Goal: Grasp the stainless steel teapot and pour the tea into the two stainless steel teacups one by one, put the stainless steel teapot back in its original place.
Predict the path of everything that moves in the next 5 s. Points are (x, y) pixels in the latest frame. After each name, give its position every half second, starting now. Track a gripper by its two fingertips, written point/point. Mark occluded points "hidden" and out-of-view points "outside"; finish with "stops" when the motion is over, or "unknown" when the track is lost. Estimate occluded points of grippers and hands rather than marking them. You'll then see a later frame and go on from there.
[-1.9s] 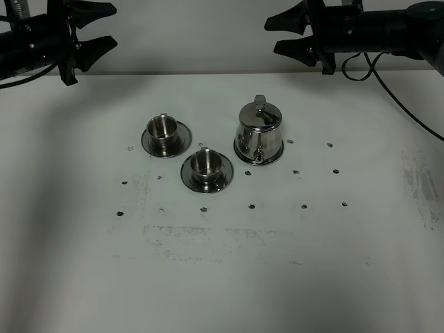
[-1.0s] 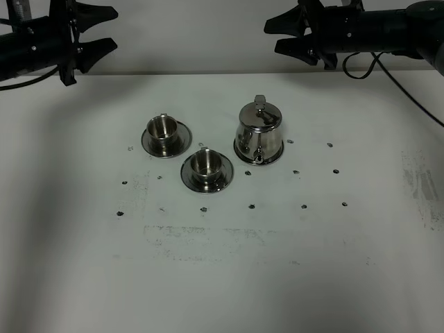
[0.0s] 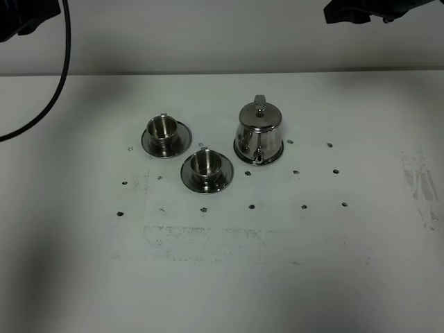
right gripper: (330, 5)/(325, 17) (345, 17)/(346, 33) (359, 29)/(367, 49) (321, 45)/(330, 69) (318, 50)/(315, 67) (306, 49)/(298, 65) (297, 52)/(290, 71) (288, 56)/(281, 77) (282, 55)/(275, 77) (279, 46)/(271, 70) (260, 44)/(256, 60)

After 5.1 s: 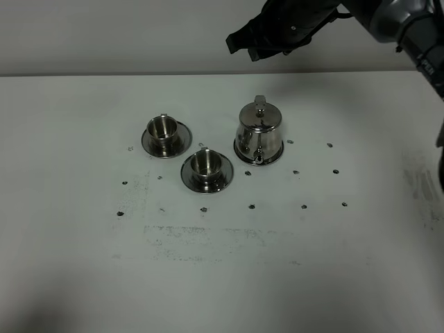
right gripper: (255, 43)/(253, 58) (249, 63)/(248, 75) (243, 86)/(242, 96) (253, 94)/(253, 101) (269, 93)/(270, 100) (275, 87)/(275, 94) (272, 76)/(273, 83) (282, 79)/(284, 87) (291, 84)/(293, 91) (285, 96)/(287, 104) (289, 118)/(291, 125)

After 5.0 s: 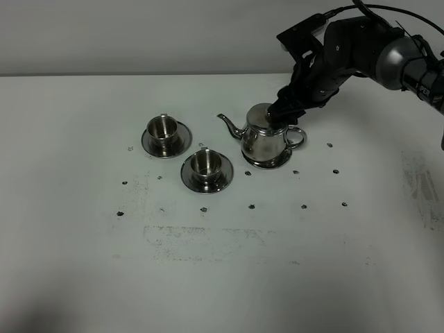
right gripper: (289, 117)/(291, 124) (295, 128)/(294, 134) (303, 137)/(300, 144) (299, 128)/(296, 135) (293, 123)/(288, 129) (287, 135)/(278, 143) (290, 134)/(274, 145) (293, 131)/(277, 143) (296, 132)/(280, 143) (296, 141)/(280, 152) (293, 148)/(279, 159)

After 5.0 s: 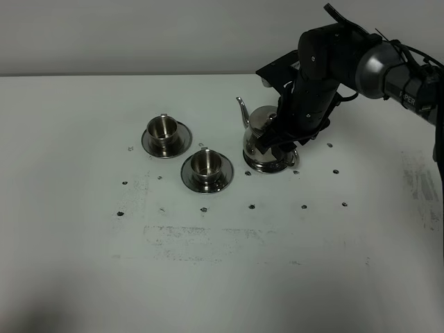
stainless steel teapot: (267, 136) (266, 134) (265, 134) (245, 110) (225, 84) (213, 87) (220, 93) (214, 105) (216, 98) (214, 95) (211, 94)
right gripper: (293, 148)/(279, 159) (288, 151)/(283, 156) (287, 151)/(283, 155) (272, 123)/(268, 127) (257, 92)/(253, 96) (244, 89)/(242, 94) (247, 88)/(246, 93) (239, 96)/(239, 101) (240, 87)/(239, 92) (235, 82)/(236, 87) (230, 79)/(232, 84)

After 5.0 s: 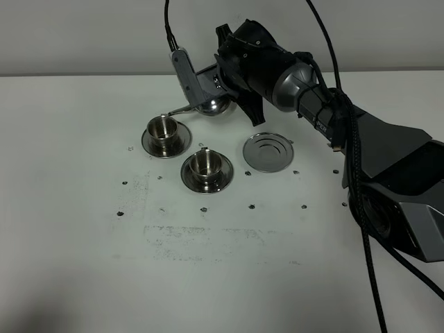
stainless steel teapot: (211, 94) (213, 96) (213, 96) (209, 97) (208, 97) (208, 96) (206, 96) (205, 95) (204, 96) (203, 97) (201, 98)
right gripper: (230, 79)/(232, 84) (231, 81)/(233, 86) (230, 81)/(232, 85) (225, 81)/(227, 85) (224, 80)/(226, 84) (223, 79)/(225, 83) (220, 78)/(222, 83) (220, 77)/(222, 81) (218, 78)/(221, 83) (217, 80)/(219, 84) (215, 80)/(217, 85)

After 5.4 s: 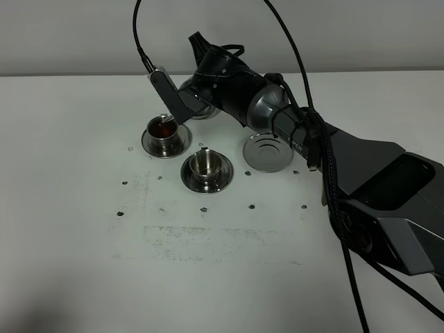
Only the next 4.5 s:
stainless steel teapot: (199, 99) (205, 88) (203, 84) (164, 113) (143, 139) (141, 168) (149, 160) (212, 154) (248, 165) (257, 148)
right gripper: (213, 81)/(215, 85) (226, 77)/(227, 82) (232, 82)/(231, 86) (198, 125)/(194, 129) (169, 155)/(164, 160) (165, 184)/(161, 188) (174, 176)/(170, 180) (243, 171)/(239, 176) (282, 171)/(280, 177) (288, 145)/(288, 150)

